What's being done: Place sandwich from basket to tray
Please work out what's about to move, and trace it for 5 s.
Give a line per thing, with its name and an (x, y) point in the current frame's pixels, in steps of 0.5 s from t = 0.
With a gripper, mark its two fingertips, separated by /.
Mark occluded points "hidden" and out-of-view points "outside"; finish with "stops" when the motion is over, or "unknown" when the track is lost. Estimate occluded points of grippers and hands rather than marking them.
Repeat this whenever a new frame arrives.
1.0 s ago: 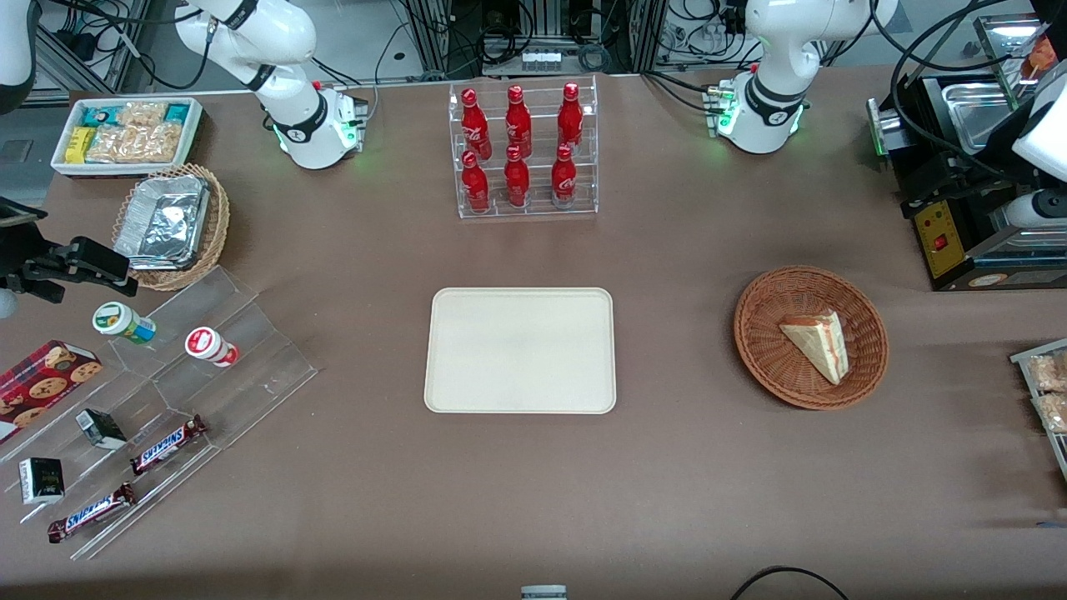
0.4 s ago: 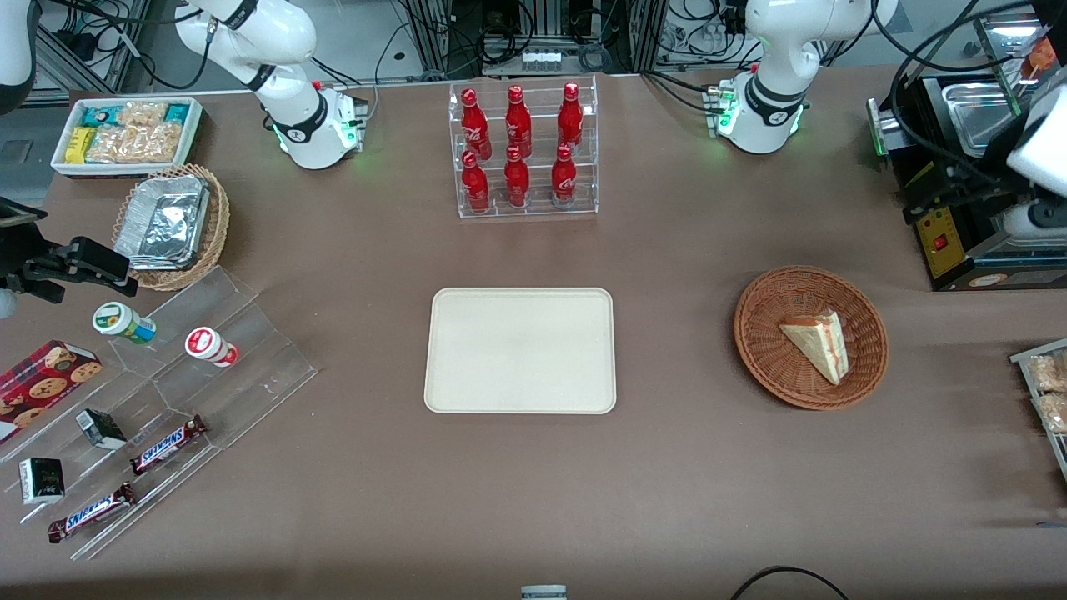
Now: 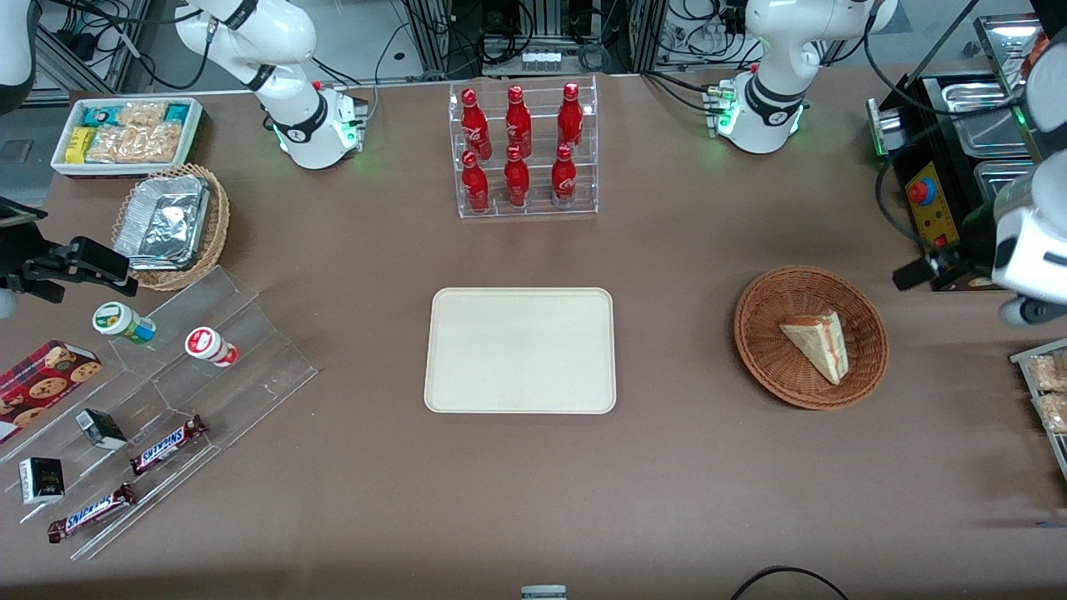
triangular sandwich: (819, 343) (819, 343) (819, 344) (820, 346) (820, 347) (820, 339) (820, 331) (736, 316) (635, 307) (584, 333) (566, 356)
gripper: (899, 280)/(960, 256) (876, 335)/(918, 301) (835, 350)/(863, 314) (817, 343)/(844, 310) (808, 340)/(833, 309) (817, 334)/(829, 320) (832, 316)/(840, 308) (733, 296)/(743, 290) (629, 268)/(637, 266) (573, 301)/(580, 300) (561, 331)/(568, 330)

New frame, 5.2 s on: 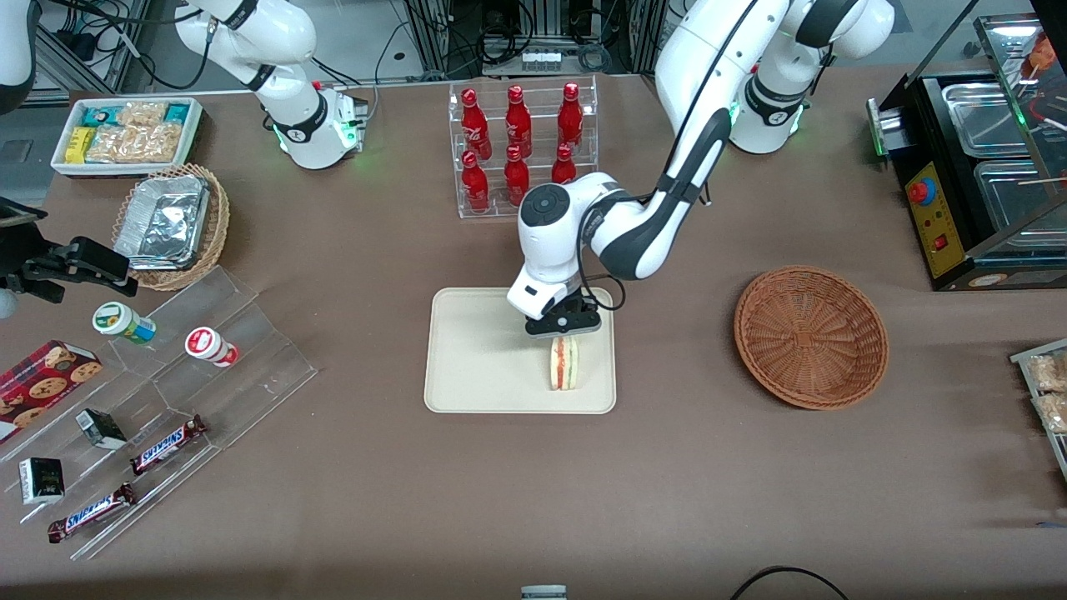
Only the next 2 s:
gripper: (561, 332)/(567, 331) (557, 332)/(570, 330) (564, 328)/(610, 313) (673, 299)/(728, 273) (845, 229)/(914, 213)

